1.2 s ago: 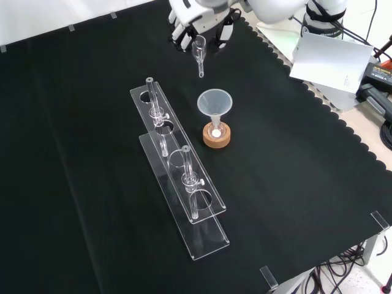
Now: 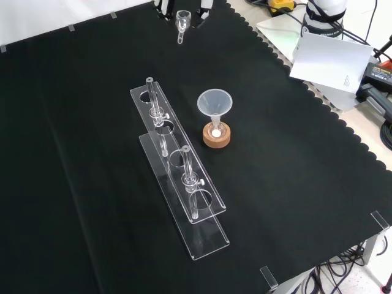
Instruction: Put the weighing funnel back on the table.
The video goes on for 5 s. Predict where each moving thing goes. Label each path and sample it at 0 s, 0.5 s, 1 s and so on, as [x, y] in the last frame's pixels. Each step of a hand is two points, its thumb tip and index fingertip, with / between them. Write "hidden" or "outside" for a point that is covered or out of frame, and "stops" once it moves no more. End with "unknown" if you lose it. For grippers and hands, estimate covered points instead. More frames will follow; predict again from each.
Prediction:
clear glass weighing funnel: [183, 24] [173, 21] [163, 24] [154, 34] [149, 49] [145, 63] [141, 78] [139, 86] [139, 92] [138, 96] [139, 99]
white and black robot hand: [195, 26]/[173, 22] [184, 24]/[163, 19] [175, 26]/[154, 22] [166, 36]/[146, 32] [161, 50]/[141, 47] [156, 65]/[137, 61] [152, 79]/[132, 76] [150, 87]/[131, 84] [149, 92]/[131, 89] [149, 97]/[131, 94] [150, 99]/[129, 97]

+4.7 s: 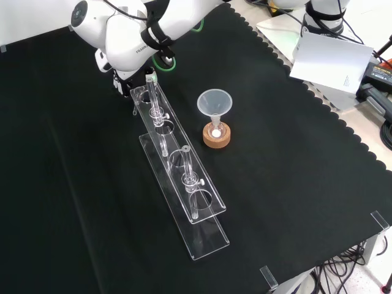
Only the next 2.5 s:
white and black robot hand: [149, 99]/[130, 96] [150, 99]/[129, 98] [153, 96]/[123, 96] [156, 92]/[117, 95] [160, 79]/[118, 77] [168, 63]/[125, 57]

